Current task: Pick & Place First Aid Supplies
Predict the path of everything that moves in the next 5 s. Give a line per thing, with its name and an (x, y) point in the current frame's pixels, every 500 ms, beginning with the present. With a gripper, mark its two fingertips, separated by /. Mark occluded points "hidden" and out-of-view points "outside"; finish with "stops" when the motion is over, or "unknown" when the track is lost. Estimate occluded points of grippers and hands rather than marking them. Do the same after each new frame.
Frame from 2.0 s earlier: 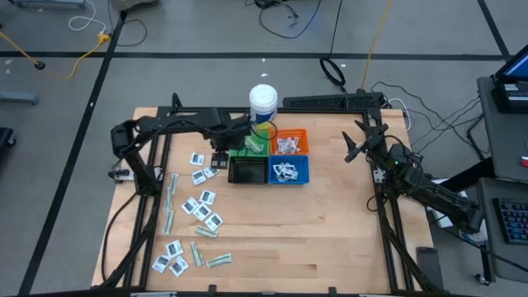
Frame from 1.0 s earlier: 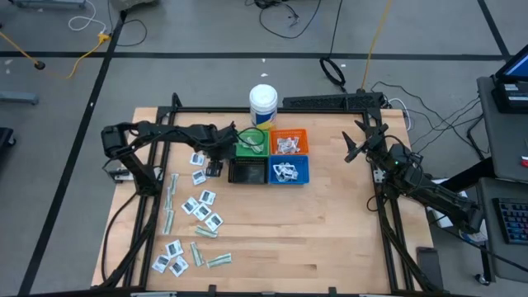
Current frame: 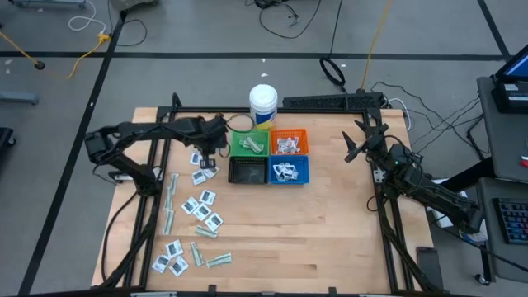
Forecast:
robot's left gripper: (214, 149)/(214, 149) (212, 144)/(212, 144) (234, 136)/(234, 136) (244, 139)/(244, 139) (248, 143)/(248, 144) (247, 138)/(248, 145) (238, 130)/(245, 139) (220, 138)/(229, 143) (203, 150)/(215, 156) (178, 172)/(190, 175) (174, 175)/(186, 178)

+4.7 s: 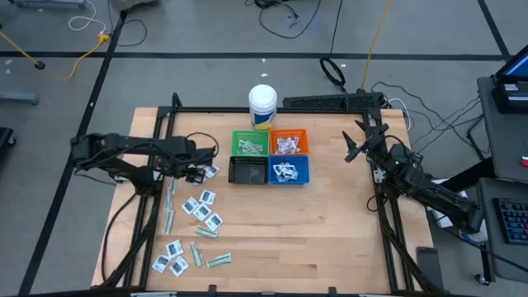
robot's left gripper: (174, 176)/(186, 179) (173, 176)/(184, 178) (169, 176)/(179, 178) (168, 173)/(178, 174) (173, 175)/(177, 176) (178, 177)/(179, 177) (176, 184)/(183, 184) (170, 180)/(181, 178) (170, 176)/(180, 172) (171, 175)/(174, 174) (173, 177)/(173, 177)

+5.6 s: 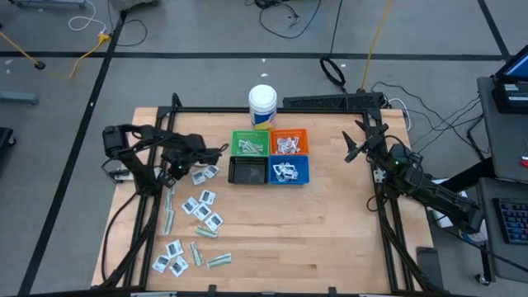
green wrapped bandage: (174, 184) (179, 182) (184, 180) (186, 179) (187, 179) (189, 178) (192, 174) (194, 171) (199, 160) (215, 148) (234, 147)
robot's left gripper: (172, 177)/(173, 176) (181, 178)/(182, 178) (192, 172)/(193, 172) (191, 173)/(192, 173) (188, 174)/(194, 172) (195, 173)/(202, 172) (199, 172)/(200, 172) (200, 169)/(200, 169) (196, 160)/(197, 160) (231, 139)/(231, 139) (253, 143)/(253, 143)

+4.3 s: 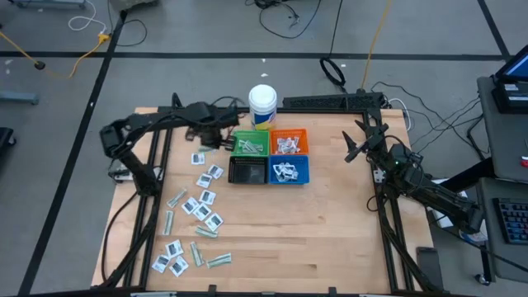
green wrapped bandage: (208, 148) (226, 147) (245, 146) (248, 148) stops
robot's left gripper: (215, 146)/(215, 146) (249, 140)/(249, 140) (253, 145)/(253, 145) (240, 144)/(246, 152) (225, 151)/(237, 161) (195, 175)/(208, 184) (173, 187)/(187, 195) (172, 191)/(185, 198) (181, 195)/(188, 199) (187, 201)/(188, 202) (186, 193)/(186, 193)

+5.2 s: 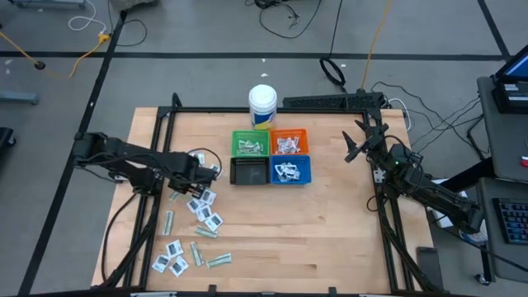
green wrapped bandage: (178, 192) (188, 177) hidden hidden hidden (251, 148) stops
robot's left gripper: (178, 189)/(178, 189) (192, 173)/(192, 173) (225, 147)/(225, 147) (250, 144)/(250, 144) (251, 140)/(251, 142) (240, 134)/(245, 145) (223, 152)/(234, 157) (203, 184)/(216, 187) (180, 207)/(193, 209) (169, 214)/(182, 217) (158, 213)/(171, 216)

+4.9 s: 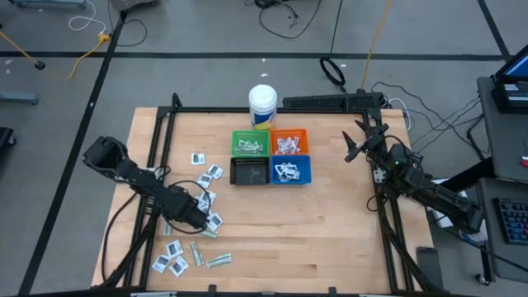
robot's left gripper: (158, 213)/(171, 216) (163, 216)/(174, 218) (173, 218)/(174, 218) (176, 218)/(176, 218) (182, 218)/(182, 218) (198, 200)/(198, 200) (226, 163)/(226, 163) (246, 142)/(246, 142) (257, 145)/(257, 145) (257, 139)/(257, 142) (253, 135)/(253, 147)

